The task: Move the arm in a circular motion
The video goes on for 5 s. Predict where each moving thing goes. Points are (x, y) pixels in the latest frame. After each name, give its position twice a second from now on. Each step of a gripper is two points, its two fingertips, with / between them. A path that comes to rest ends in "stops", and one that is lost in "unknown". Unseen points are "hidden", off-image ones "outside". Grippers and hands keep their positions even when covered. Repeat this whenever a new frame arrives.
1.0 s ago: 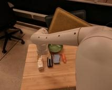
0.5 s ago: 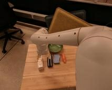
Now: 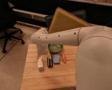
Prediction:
robot's right gripper: (39, 59)/(50, 58) (39, 59)/(50, 58) (39, 59)/(50, 58) (44, 56)/(54, 54) (45, 44)/(55, 41) (42, 43)/(51, 39) (47, 42)/(56, 38) (39, 41)/(46, 35) (32, 45)/(39, 40) (35, 49)/(43, 43) (50, 45)/(58, 40)

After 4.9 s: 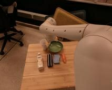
robot's right gripper: (47, 47)/(55, 41) (50, 39)/(58, 34) (40, 41)/(47, 35) (33, 48)/(41, 41) (43, 50)/(51, 44) (56, 42)/(64, 37) (47, 39)/(54, 33) (35, 45)/(42, 39) (37, 51)/(45, 45) (52, 47)/(61, 41) (54, 40)/(61, 34)

